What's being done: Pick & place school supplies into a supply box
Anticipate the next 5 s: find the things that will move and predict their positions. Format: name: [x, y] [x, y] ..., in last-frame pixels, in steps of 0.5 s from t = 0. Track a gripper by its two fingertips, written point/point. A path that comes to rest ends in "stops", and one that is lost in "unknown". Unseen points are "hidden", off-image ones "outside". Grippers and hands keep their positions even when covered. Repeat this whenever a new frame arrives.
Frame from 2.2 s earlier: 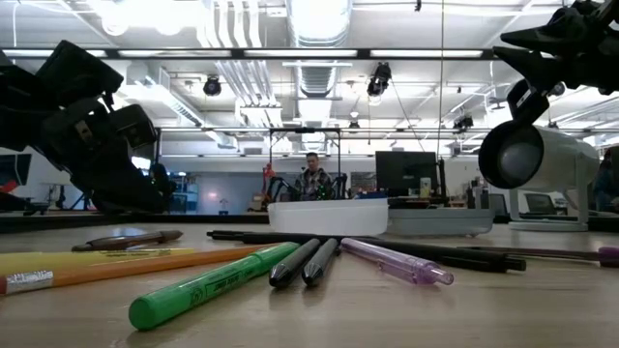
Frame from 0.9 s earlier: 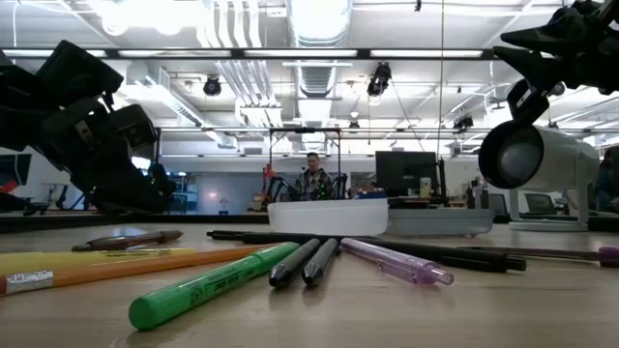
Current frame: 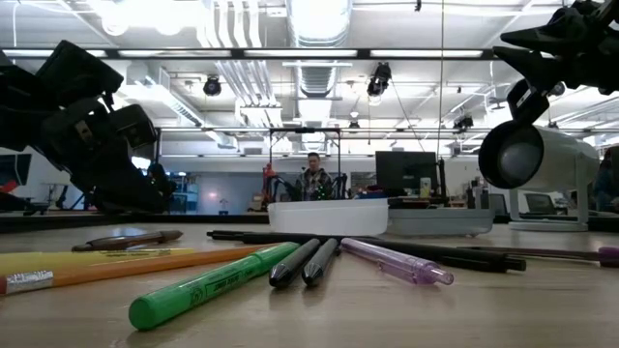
purple scissors: [602, 256] [602, 256] [602, 256] [602, 256] [602, 256] [602, 256] [601, 255] [600, 254] [596, 253] [576, 255] [576, 255]
robot's left gripper: [162, 211]/[158, 203] [162, 211]/[158, 203] [162, 211]/[158, 203] [162, 211]/[158, 203] [166, 211]/[161, 205] [173, 205]/[171, 197] [170, 204]/[170, 193] [169, 205]/[170, 193] [193, 173]/[196, 159] [240, 96]/[240, 79] [237, 100]/[238, 83]
robot's right gripper: [498, 42]/[493, 50] [498, 42]/[493, 50] [498, 42]/[493, 50] [500, 29]/[495, 38] [471, 49]/[470, 55] [528, 79]/[531, 84] outside outside outside outside outside

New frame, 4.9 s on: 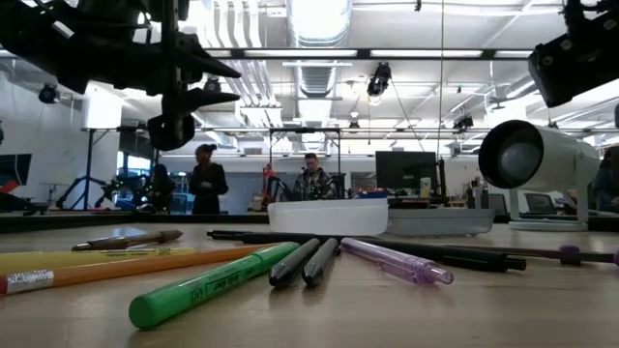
purple scissors: [576, 255] [576, 255] [570, 254] [574, 222] [458, 131] [340, 175] [331, 194] [340, 197] [360, 212] [374, 224] [377, 227]
translucent supply box with hinged lid: [377, 217] [377, 217] [377, 217] [377, 217] [377, 217] [377, 217] [382, 217] [387, 217] [392, 217] [396, 217] [398, 217]
robot's left gripper: [238, 97]/[239, 80] [234, 107]/[235, 90] [232, 110]/[234, 93] [221, 128]/[223, 112] [216, 133]/[217, 117] [220, 29]/[217, 10] [199, 25]/[196, 7] [195, 33]/[192, 16] [199, 40]/[198, 24] stops
robot's right gripper: outside outside outside outside [427, 125]/[432, 128] [330, 181]/[334, 183] [332, 211]/[338, 213] [340, 195]/[345, 197] [356, 205]/[360, 206] [365, 215]/[373, 216] [365, 146]/[378, 156]

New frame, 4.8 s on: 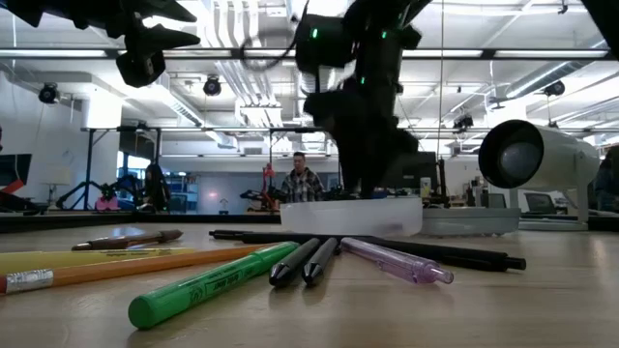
brown pen: [129, 241] [129, 241] [129, 241] [129, 241] [122, 241] [137, 228] [225, 154] [331, 138] [355, 171] hidden hidden
robot's left gripper: [199, 40]/[198, 24] [203, 46]/[202, 30] [142, 155]/[149, 142] [121, 209]/[146, 198] [132, 248]/[155, 251] [129, 265]/[131, 265] [240, 148]/[241, 147] [341, 134]/[342, 133] [351, 183]/[352, 181] [341, 193]/[344, 188] [345, 179]/[353, 166]
robot's right gripper: [349, 189]/[363, 193] [427, 136]/[433, 145] [553, 196]/[552, 196] [607, 227]/[605, 219] [577, 227]/[579, 219] [567, 219]/[568, 212] [520, 150]/[537, 152] [507, 144]/[526, 148] [506, 147]/[527, 151] [501, 145]/[522, 149] [501, 145]/[522, 149]

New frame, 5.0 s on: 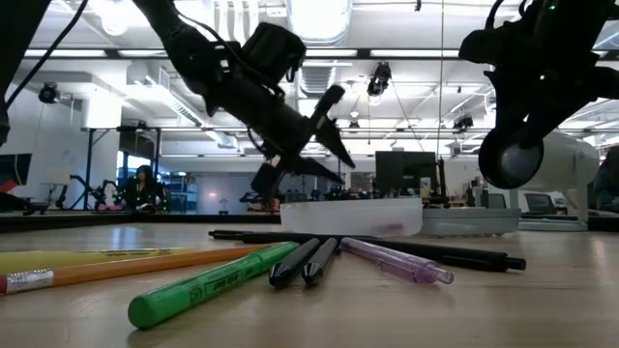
robot's left gripper: [345, 179]/[353, 166] [321, 200]/[332, 191] [352, 178]/[355, 174] [380, 191]/[383, 188] [383, 207]/[386, 206] [372, 205]/[375, 204] [366, 214]/[368, 213] [364, 216]/[367, 216] [328, 202]/[329, 201] [222, 145]/[222, 139] [118, 151]/[102, 130]
robot's right gripper: [501, 145]/[522, 149] [497, 144]/[518, 148] [497, 144]/[518, 149] [497, 145]/[519, 150] [497, 145]/[519, 150] [497, 145]/[519, 150] [497, 146]/[520, 151] [495, 146]/[518, 152] [496, 148]/[520, 153] [497, 150]/[517, 154] [488, 147]/[506, 152]

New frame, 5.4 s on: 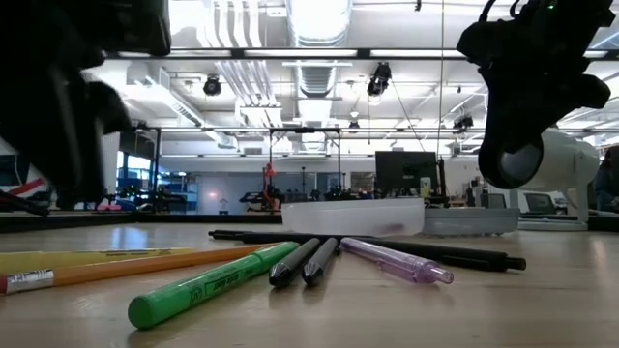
yellow highlighter: [82, 262] [85, 262] [106, 256] [139, 219] [223, 160] [301, 164] [324, 199] hidden hidden hidden hidden
robot's left gripper: [92, 203]/[69, 192] [85, 261]/[65, 274] [82, 285]/[76, 291] [150, 216]/[149, 217] [224, 153]/[222, 154] [302, 163]/[299, 164] [324, 197]/[321, 198] [325, 201]/[310, 209] [266, 170]/[252, 168] [254, 219]/[241, 222] [245, 208]/[232, 210]
robot's right gripper: [490, 147]/[508, 153] [500, 147]/[517, 153] [500, 147]/[516, 153] [501, 146]/[517, 153] [498, 141]/[518, 149] [499, 143]/[521, 152] [504, 146]/[527, 154] [504, 146]/[527, 155] [506, 148]/[528, 156] [502, 148]/[525, 157] [469, 160]/[491, 178]

